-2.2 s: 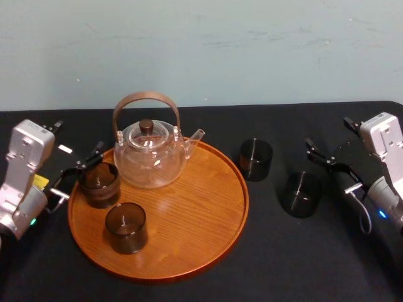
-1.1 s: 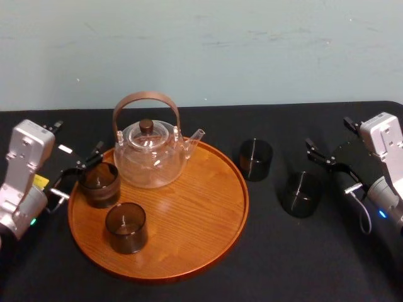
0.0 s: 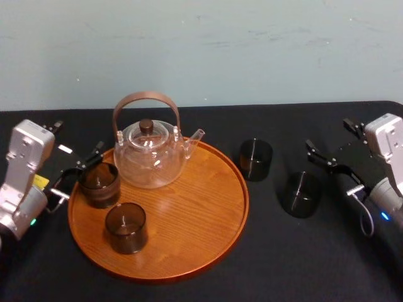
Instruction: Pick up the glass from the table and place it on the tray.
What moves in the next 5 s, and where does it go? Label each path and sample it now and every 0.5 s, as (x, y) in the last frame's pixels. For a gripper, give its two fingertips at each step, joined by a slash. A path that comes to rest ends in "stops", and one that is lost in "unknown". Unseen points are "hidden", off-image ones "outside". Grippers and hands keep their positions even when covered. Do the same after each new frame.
smoky glass cup: (302, 194) (302, 194) (302, 194) (302, 194) (302, 194) (301, 194) (301, 194) (299, 194) (295, 193) stops
robot's right gripper: (310, 140)/(345, 122) (301, 149)/(336, 127) (297, 166)/(332, 143) (294, 184)/(329, 162) (295, 195)/(329, 175) (296, 203)/(329, 184) (290, 205)/(321, 187) (282, 200)/(313, 183) (275, 199)/(305, 181) stops

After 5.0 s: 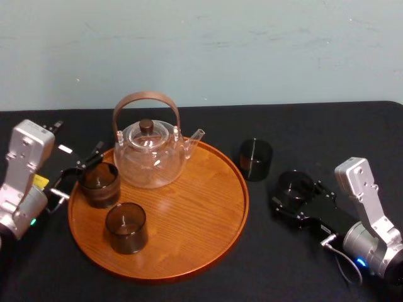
smoky glass cup: (293, 193) (275, 192) (244, 200) (220, 204) (203, 209) (190, 214) (186, 218) stops
robot's right gripper: (276, 198)/(303, 181) (257, 198)/(284, 178) (225, 210)/(250, 186) (200, 214)/(224, 188) (182, 220)/(205, 193) (172, 226)/(194, 198) (169, 230)/(191, 202) (169, 231)/(193, 200) (168, 231)/(192, 200) (177, 218)/(202, 186) (191, 210)/(219, 176)

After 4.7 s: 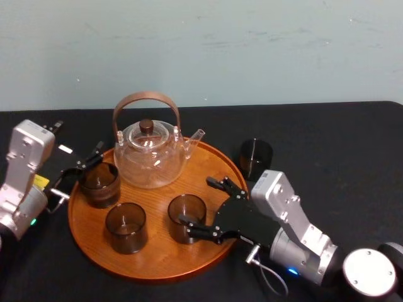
robot's right gripper: (181, 213)/(207, 180) (206, 206)/(235, 174) (263, 189)/(297, 166) (278, 177)/(311, 161) (265, 173)/(296, 156) (260, 168)/(290, 150) (256, 162)/(285, 144) (251, 157)/(280, 139) (248, 156)/(276, 138) (245, 157)/(273, 139) (243, 159)/(270, 142)

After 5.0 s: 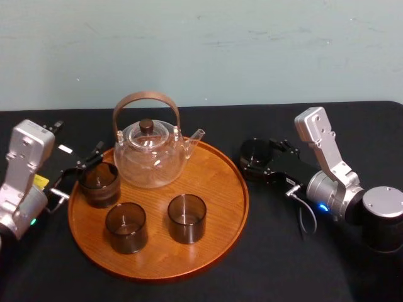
smoky glass cup: (256, 160) (256, 160) (256, 160) (255, 160) (254, 160) (253, 159) (250, 154) (247, 150) (239, 149) (224, 154) (216, 162)
robot's right gripper: (243, 159)/(270, 142) (242, 160)/(270, 143) (243, 160)/(271, 143) (243, 163)/(271, 146) (244, 161)/(269, 146) (244, 161)/(269, 146) (245, 158)/(269, 141) (242, 153)/(267, 135) (229, 154)/(254, 135) (213, 160)/(237, 139) (204, 167)/(227, 146)

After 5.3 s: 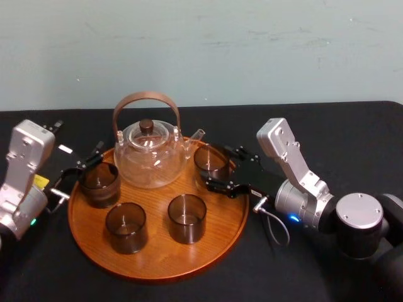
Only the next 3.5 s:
smoky glass cup: (211, 166) (211, 170) (212, 173) stops
robot's right gripper: (202, 171)/(225, 150) (202, 175)/(225, 153) (203, 178)/(225, 156) (202, 178)/(227, 155) (206, 170)/(232, 146) (229, 153)/(258, 129) (267, 154)/(299, 133) (274, 155)/(307, 135)

